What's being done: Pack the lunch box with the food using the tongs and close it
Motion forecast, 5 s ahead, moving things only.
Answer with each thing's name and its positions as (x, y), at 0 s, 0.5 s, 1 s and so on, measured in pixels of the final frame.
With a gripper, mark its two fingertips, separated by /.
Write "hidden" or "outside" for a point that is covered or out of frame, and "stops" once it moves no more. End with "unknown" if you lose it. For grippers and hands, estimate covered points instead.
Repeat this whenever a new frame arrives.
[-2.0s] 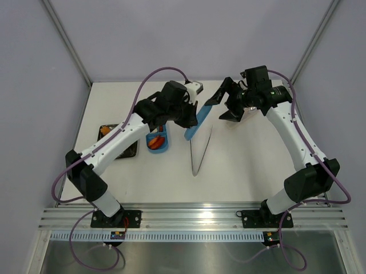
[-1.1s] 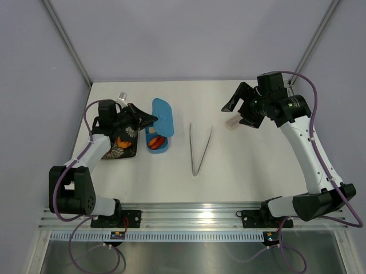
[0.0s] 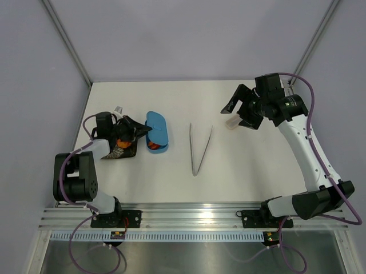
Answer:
robot's left gripper: (151, 129)/(151, 128) (151, 130)/(152, 129) (151, 131)/(151, 130) (148, 138)/(151, 133) (145, 138)/(149, 133) (141, 133)/(145, 128) (154, 129)/(154, 129) (157, 141)/(157, 141) (154, 140)/(154, 140) (154, 137)/(154, 137) (148, 126)/(161, 125)

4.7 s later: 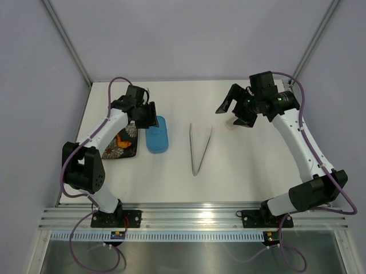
robot's left gripper: (149, 127)/(158, 126) (150, 129)/(162, 128) (152, 134)/(165, 134) (151, 128)/(165, 129) (152, 138)/(164, 138) (152, 118)/(165, 117) (154, 126)/(166, 126) (150, 114)/(163, 113) (151, 127)/(162, 127) (147, 117)/(158, 116) (151, 141)/(161, 140)

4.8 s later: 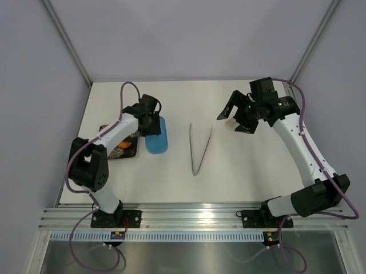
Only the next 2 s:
robot's left gripper: (147, 135)/(158, 134) (149, 129)/(160, 128) (151, 128)/(162, 127) (147, 122)/(159, 121) (132, 108)/(151, 106)
robot's right gripper: (218, 118)/(235, 129) (218, 119)/(235, 129) (219, 120)/(235, 131) (220, 120)/(237, 131) (239, 121)/(259, 130)

